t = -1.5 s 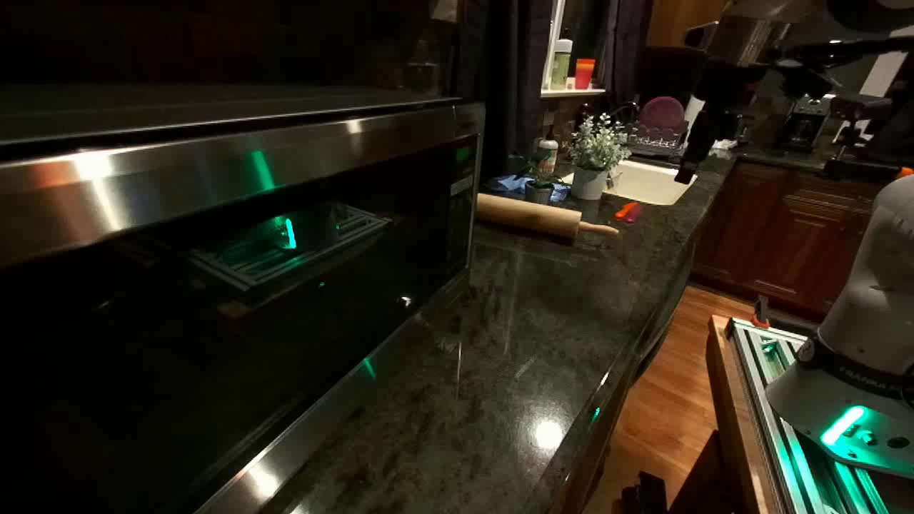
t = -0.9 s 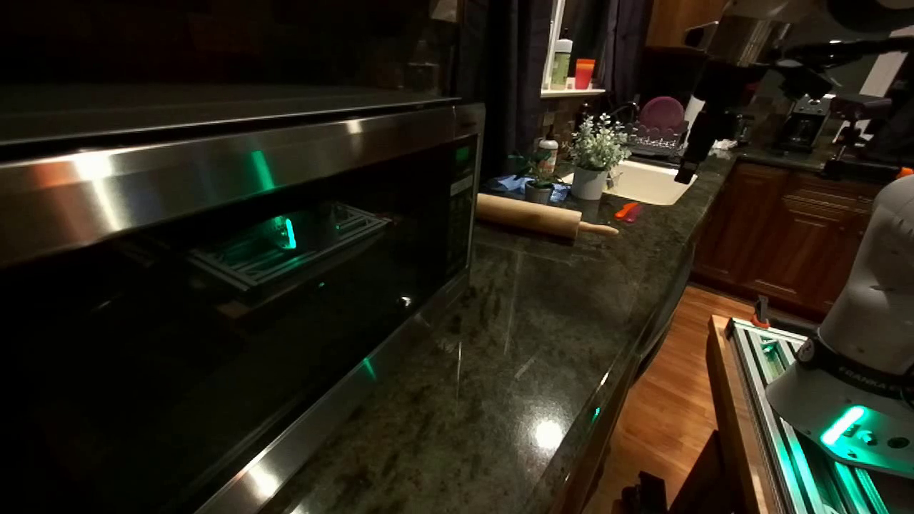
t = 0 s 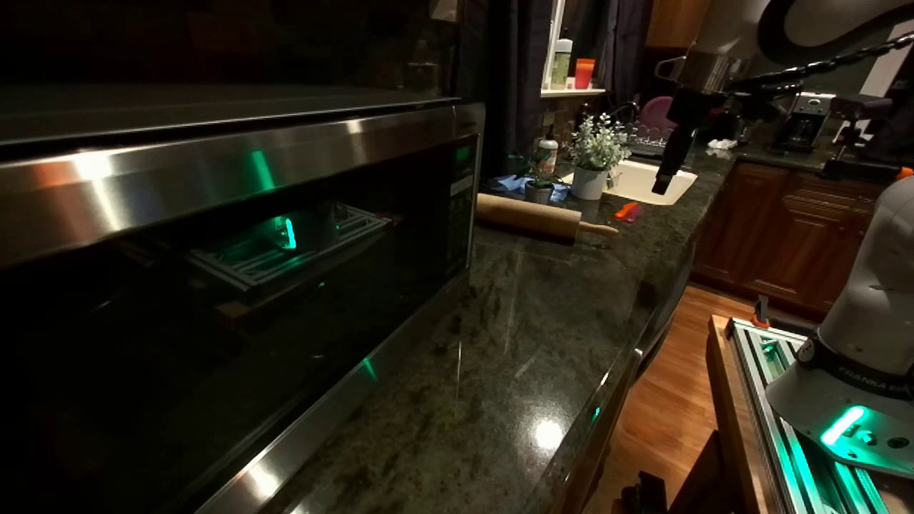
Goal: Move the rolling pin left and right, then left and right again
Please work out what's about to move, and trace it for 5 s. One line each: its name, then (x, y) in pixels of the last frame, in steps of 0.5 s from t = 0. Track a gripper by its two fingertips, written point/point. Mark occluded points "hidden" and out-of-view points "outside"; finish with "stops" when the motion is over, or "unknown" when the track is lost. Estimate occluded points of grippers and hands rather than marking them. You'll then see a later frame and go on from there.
gripper: (661, 179)/(658, 193) (666, 182)/(666, 194) (666, 182)/(665, 195) (660, 183)/(658, 197) (636, 199)/(628, 214) (624, 218)/(612, 233) (613, 222)/(599, 237) (601, 224)/(591, 234) (593, 225)/(590, 228) (596, 222)/(586, 231) (597, 227)/(585, 239)

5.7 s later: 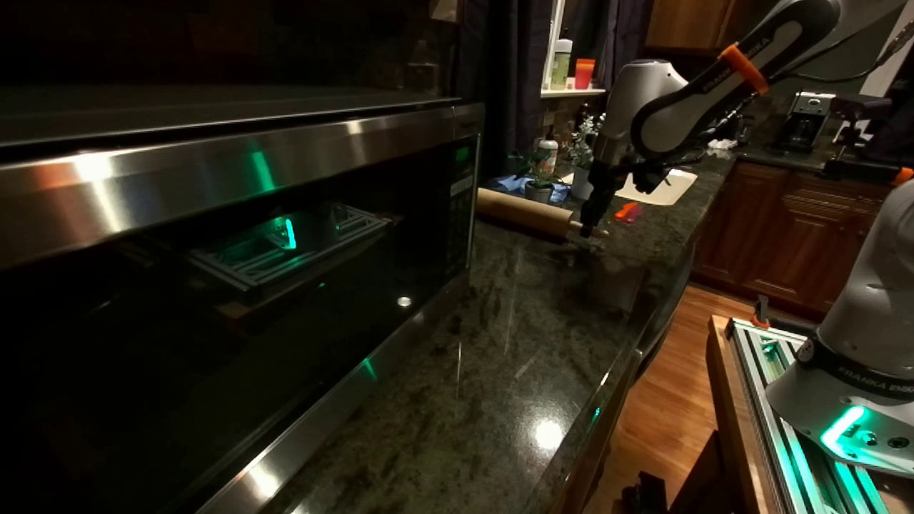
wooden rolling pin: (518, 210) (516, 213) (507, 219) (514, 221) (524, 219) (534, 216) (544, 212) (542, 212) (529, 219) (519, 224) (520, 228)
gripper: (590, 231)/(586, 236) (588, 232)/(584, 237) (582, 236)/(579, 241) (594, 240)/(590, 245) (598, 243)/(593, 247) (608, 239)/(602, 243) (612, 238)/(606, 242) (610, 239)/(604, 243) (602, 243)/(597, 248) stops

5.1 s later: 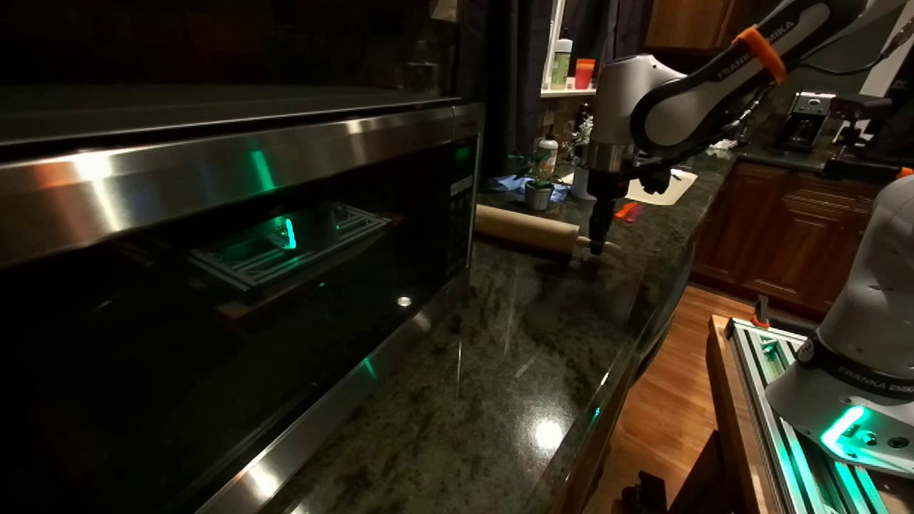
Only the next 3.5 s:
wooden rolling pin: (520, 228) (539, 222) (551, 218) (553, 217) (548, 218) (541, 220) (533, 223) (528, 224)
gripper: (599, 248)/(597, 253) (615, 249)/(610, 253) (620, 250)/(613, 253) (623, 249)/(612, 253) (626, 230)/(601, 240) (634, 199)/(608, 208) (648, 177)/(623, 185) (651, 169)/(626, 177)

